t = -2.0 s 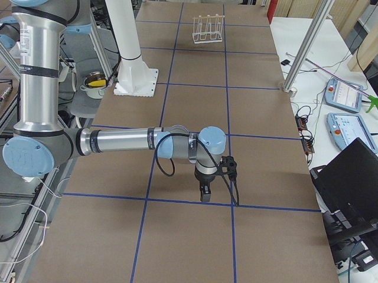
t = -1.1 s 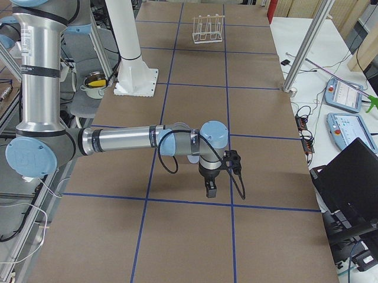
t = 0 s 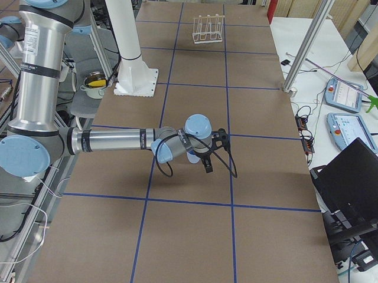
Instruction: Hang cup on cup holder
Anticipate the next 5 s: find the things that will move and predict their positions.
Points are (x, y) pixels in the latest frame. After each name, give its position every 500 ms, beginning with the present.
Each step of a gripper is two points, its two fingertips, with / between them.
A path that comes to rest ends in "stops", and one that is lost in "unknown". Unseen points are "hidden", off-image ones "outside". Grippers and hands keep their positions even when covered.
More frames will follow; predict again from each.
light blue cup: (193, 155) (193, 155) (193, 155) (194, 154) (203, 145) (215, 127) (234, 96) (234, 72) (220, 55) (206, 37) (194, 26)
robot's left gripper: outside outside outside outside outside outside outside outside (223, 4)/(219, 2) (218, 10)/(214, 4) (208, 18)/(206, 7)
robot's right gripper: (202, 150)/(208, 168) (199, 148)/(204, 164) (195, 148)/(200, 162) (193, 151)/(196, 158) (199, 151)/(199, 152) (219, 134)/(219, 135) (234, 99)/(234, 100) (231, 70)/(231, 71) (219, 54)/(219, 55) (205, 43)/(205, 43) (196, 36)/(196, 37)

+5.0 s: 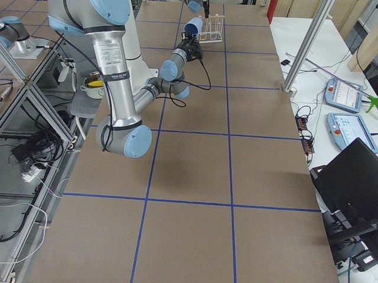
light blue cup: (193, 26) (188, 24) (184, 22) (184, 23) (184, 23) (185, 22) (185, 21) (186, 21) (187, 21) (193, 19) (199, 17)
robot's left gripper: (207, 18)/(205, 7) (199, 20)/(199, 6) (194, 21)/(194, 7) (193, 21)/(194, 7) (193, 22)/(194, 8) (190, 24)/(191, 10) (188, 26)/(189, 12) (187, 26)/(188, 13) (186, 25)/(187, 14) (186, 24)/(187, 13) (194, 21)/(194, 10)
robot's right gripper: (195, 36)/(196, 37) (187, 32)/(187, 33) (185, 32)/(185, 33) (185, 33)/(185, 34) (185, 32)/(185, 33) (186, 30)/(187, 30) (187, 30)/(187, 31) (188, 31)/(188, 32) (187, 29)/(188, 31) (188, 30)/(193, 42) (203, 46)/(208, 62)

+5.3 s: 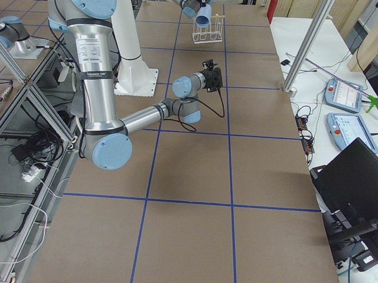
light blue cup: (203, 16) (213, 10) (222, 5) (225, 4) (225, 6) (224, 7) (223, 9) (221, 10) (221, 12) (222, 15) (221, 18)
robot's left gripper: (204, 18)/(203, 8) (218, 8)/(217, 1) (226, 1)/outside (227, 2)/(223, 1) (227, 4)/(224, 4) (226, 3)/(222, 5) (218, 1)/(216, 5) (221, 4)/(218, 8) (223, 7)/(220, 11) (225, 12)/(222, 16) (223, 14)/(221, 18)
robot's right gripper: (215, 64)/(218, 81) (233, 102)/(234, 120) (230, 143)/(234, 161) (221, 163)/(226, 181) (217, 168)/(222, 186) (216, 168)/(221, 187) (215, 169)/(220, 188) (213, 172)/(215, 193) (210, 173)/(212, 194) stops

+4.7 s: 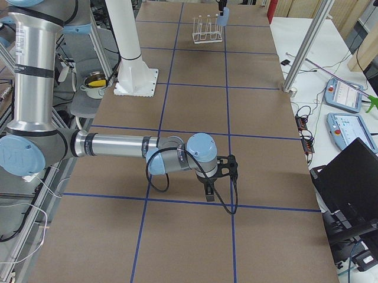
light blue cup: (223, 16) (220, 19) (219, 22) (219, 26) (219, 28) stops
robot's left gripper: (225, 13)/(222, 17) (222, 15)/(219, 19) (220, 18)/(218, 22) (221, 22)/(218, 26) (222, 23)/(218, 27) (224, 18)/(220, 23) (227, 2)/(223, 7) outside outside stops
robot's right gripper: (209, 175)/(211, 196) (210, 176)/(212, 196) (210, 176)/(213, 197) (211, 176)/(213, 196) (211, 176)/(213, 196) (211, 175)/(213, 196) (210, 178)/(212, 199) (209, 181)/(211, 202) (204, 178)/(204, 200) (202, 185)/(201, 208) (202, 186)/(201, 208)

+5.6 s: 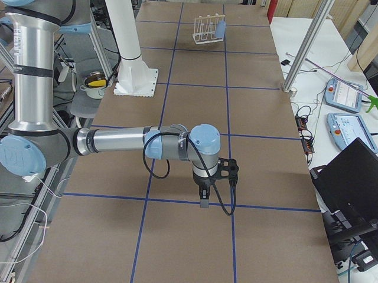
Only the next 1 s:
robot's right gripper: (204, 183)/(204, 205) (209, 176)/(210, 197) (209, 174)/(211, 195)

